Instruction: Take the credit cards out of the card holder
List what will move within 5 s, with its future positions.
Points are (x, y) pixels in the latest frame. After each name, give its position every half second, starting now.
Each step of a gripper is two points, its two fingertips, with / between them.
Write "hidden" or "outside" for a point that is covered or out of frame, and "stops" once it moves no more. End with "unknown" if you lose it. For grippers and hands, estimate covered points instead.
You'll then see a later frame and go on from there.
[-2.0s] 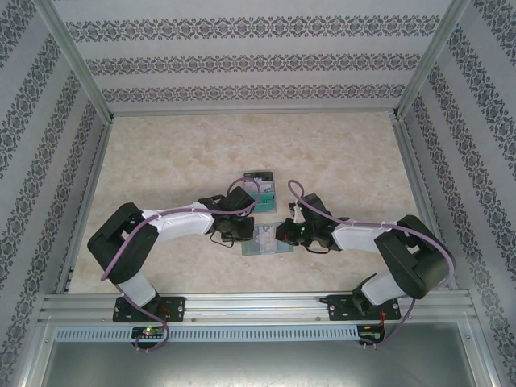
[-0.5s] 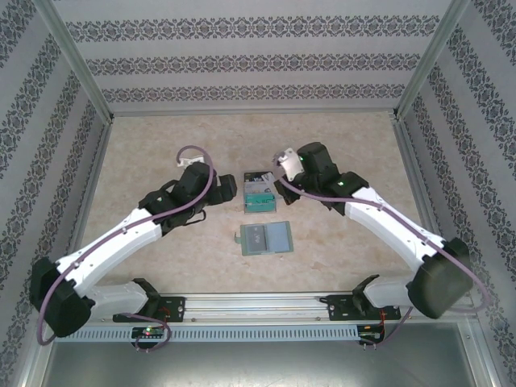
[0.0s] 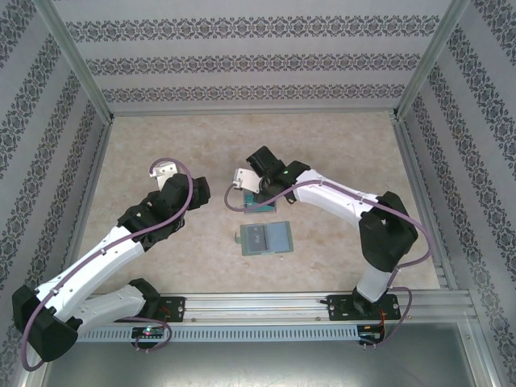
robot's left gripper: (168, 191)/(199, 183) (165, 193)/(196, 184) (165, 193)/(195, 184) (174, 197)/(204, 189) (211, 207)/(225, 203) (242, 229)/(244, 229) (248, 235)/(250, 235) (245, 238)/(251, 237) (248, 239)/(255, 238) (250, 238)/(259, 237) (250, 238)/(266, 237)
robot's right gripper: (260, 189)/(260, 189) (260, 188)/(260, 187) (256, 188)/(257, 183) (264, 172)/(269, 166) (283, 203)/(289, 202) (292, 240)/(296, 240) stops

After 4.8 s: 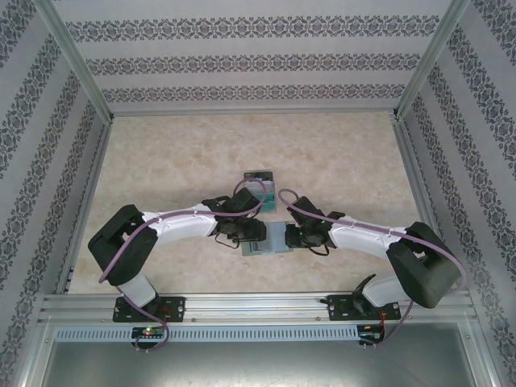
robot's left gripper: (251, 238)/(262, 237) (250, 238)/(270, 238) (251, 239)/(271, 239) (251, 234)/(272, 235) (244, 235)/(266, 236) (247, 239)/(268, 241) (252, 239)/(273, 240) (252, 238)/(276, 239) (251, 238)/(276, 239) (249, 236)/(274, 238) (246, 232)/(270, 233)
robot's right gripper: (289, 240)/(293, 240) (289, 240)/(293, 240) (288, 240)/(293, 240) (288, 240)/(293, 240) (288, 240)/(293, 240) (288, 240)/(293, 240) (288, 240)/(293, 240) (288, 240)/(293, 240) (287, 240)/(293, 240) (285, 238)/(295, 238) (287, 228)/(298, 228)

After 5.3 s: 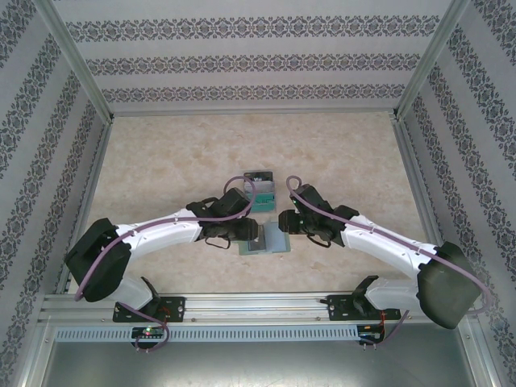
robot's left gripper: (242, 233)/(254, 233) (244, 238)/(246, 238) stops
robot's right gripper: (282, 222)/(291, 222) (256, 225)/(260, 225) (265, 236)/(269, 236) (262, 236)/(266, 237) (262, 237)/(265, 237) (270, 235)/(270, 235) (268, 234)/(273, 235) (264, 235)/(268, 236) (265, 235)/(265, 236) (273, 232)/(273, 233) (265, 233)/(269, 233)

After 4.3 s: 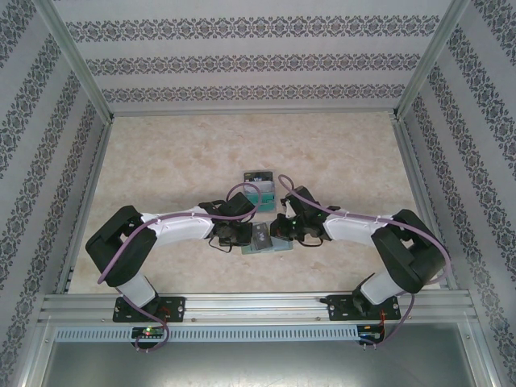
robot's left gripper: (246, 242)/(246, 242) (246, 242)/(246, 242) (246, 242)/(246, 242) (246, 242)/(246, 242) (246, 241)/(246, 241) (246, 241)/(246, 241) (246, 241)/(246, 241) (246, 241)/(246, 241) (246, 241)/(247, 241) (244, 239)/(244, 239) (254, 236)/(254, 236)

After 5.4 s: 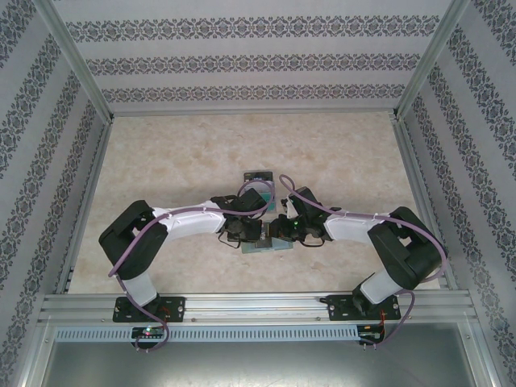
black VIP card: (263, 235) (265, 234) (272, 231) (281, 219) (270, 185) hidden hidden (259, 179) stops
robot's left gripper: (253, 239)/(253, 239) (253, 239)/(253, 239) (253, 239)/(253, 239) (249, 231)/(252, 231) (207, 199)/(236, 195) (186, 197)/(215, 191) (183, 200)/(211, 194) (182, 203)/(211, 196) (183, 203)/(212, 197) (194, 208)/(220, 201) (220, 218)/(235, 214)
robot's right gripper: (269, 233)/(273, 235) (268, 233)/(269, 233) (280, 230)/(280, 230) (287, 218)/(287, 218) (277, 183)/(277, 183) (259, 173)/(259, 172) (261, 177)/(261, 176) (260, 179)/(260, 178) (259, 171)/(261, 166) (270, 168)/(278, 163) (284, 211)/(295, 210)

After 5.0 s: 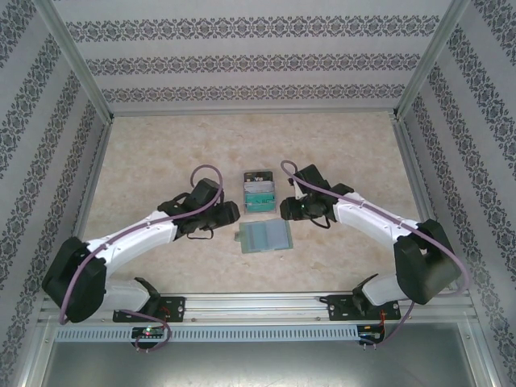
robot's left gripper: (220, 219)/(235, 214) (240, 228)/(250, 225) (248, 234)/(254, 233) (243, 238)/(250, 237) (244, 240)/(251, 239) (248, 240)/(257, 239) (249, 238)/(266, 236) (256, 235)/(271, 234) (274, 233)/(287, 233) (261, 228)/(269, 228) (244, 239)/(245, 239)
robot's right gripper: (284, 212)/(295, 211) (280, 228)/(291, 229) (280, 234)/(289, 234) (280, 234)/(289, 234) (280, 234)/(289, 235) (280, 234)/(289, 235) (279, 234)/(288, 234) (279, 233)/(289, 234) (293, 227)/(304, 229) (287, 227)/(296, 228) (264, 230)/(271, 230)

